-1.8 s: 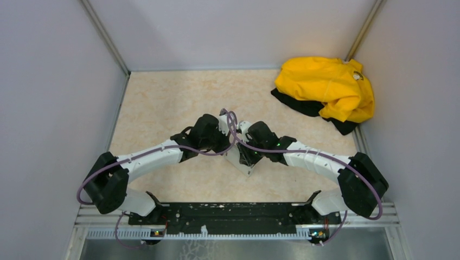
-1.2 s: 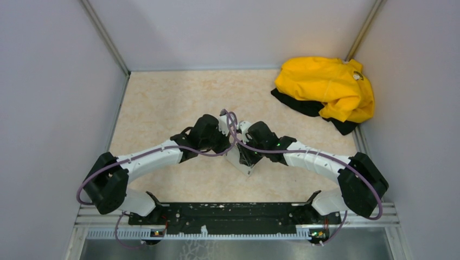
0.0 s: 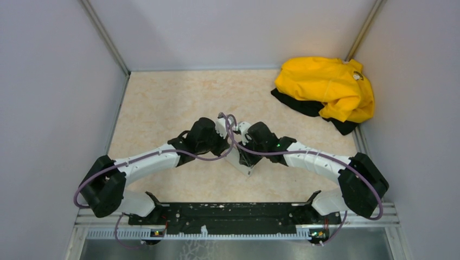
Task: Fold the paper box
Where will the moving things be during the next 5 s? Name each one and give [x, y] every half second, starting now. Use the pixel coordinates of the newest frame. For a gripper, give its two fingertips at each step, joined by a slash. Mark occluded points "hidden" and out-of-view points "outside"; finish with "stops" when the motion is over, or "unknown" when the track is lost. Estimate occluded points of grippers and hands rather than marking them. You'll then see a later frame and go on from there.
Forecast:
robot's left gripper: [230, 146]/[230, 146] [230, 149]/[230, 149] [226, 152]/[226, 152] [224, 154]/[224, 154] [224, 154]/[224, 154] [221, 158]/[221, 159] [227, 146]/[227, 146] [235, 145]/[235, 145] [238, 144]/[238, 144] [238, 146]/[238, 146] [237, 147]/[237, 147]

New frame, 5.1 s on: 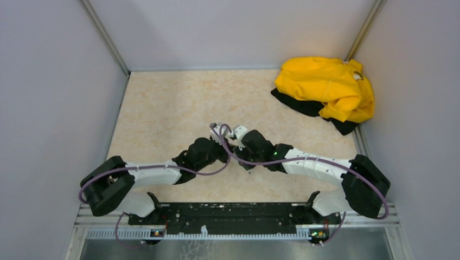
white paper box: [242, 158] [242, 158] [242, 158] [242, 158] [240, 159] [235, 161] [232, 188] [230, 211] [230, 211] [232, 198] [233, 177]
robot's left gripper: [237, 148]/[237, 148] [237, 148]/[237, 148] [238, 148]/[238, 148] [238, 148]/[238, 148] [236, 148]/[236, 148] [222, 141]/[222, 141] [200, 151]/[200, 152] [199, 156]/[199, 156] [203, 159]/[204, 159] [206, 159]/[207, 159] [211, 158]/[213, 158]
robot's right gripper: [241, 161]/[244, 158] [241, 162]/[244, 158] [241, 162]/[244, 158] [241, 162]/[244, 158] [240, 162]/[244, 159] [236, 164]/[239, 160] [224, 196]/[225, 191] [232, 212]/[232, 206] [233, 212]/[233, 207] [235, 199]/[236, 194] [235, 180]/[237, 175]

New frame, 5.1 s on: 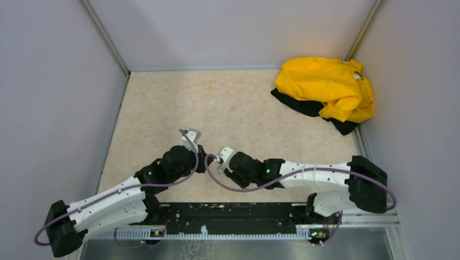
robot's left gripper: [212, 157]/[213, 157] [223, 152]/[225, 152] [226, 154]/[227, 154] [226, 158]/[226, 158] [226, 158]/[226, 158] [226, 158]/[227, 158] [227, 158]/[228, 158] [227, 158]/[228, 158] [228, 156]/[229, 157] stops
robot's right gripper: [235, 178]/[237, 174] [233, 174]/[236, 170] [233, 172]/[236, 168] [232, 171]/[236, 168] [233, 171]/[236, 167] [233, 173]/[242, 164] [242, 168]/[242, 168] [240, 173]/[240, 173] [239, 171]/[239, 171] [244, 170]/[245, 170] [242, 174]/[242, 174]

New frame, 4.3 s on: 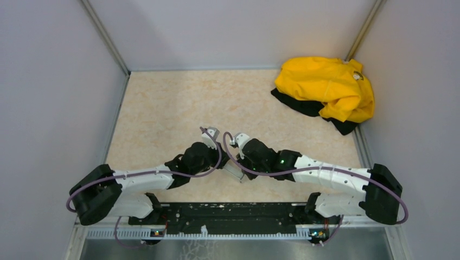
robot's left gripper: [230, 155]/[231, 155] [230, 155]/[231, 155] [231, 154]/[232, 155] [231, 154]/[233, 154] [232, 154]/[233, 155] [233, 153]/[234, 153] [230, 152]/[231, 152] [227, 149]/[229, 149] [212, 138]/[214, 138] [207, 154]/[208, 154] [210, 155]/[211, 155]
robot's right gripper: [243, 170]/[243, 170] [244, 173]/[244, 173] [239, 173]/[239, 172] [238, 176]/[238, 175] [237, 178]/[237, 178] [242, 173]/[242, 173] [236, 169]/[237, 167] [231, 168]/[232, 166] [229, 168]/[230, 166] [222, 166]/[224, 164] [222, 167]/[224, 166]

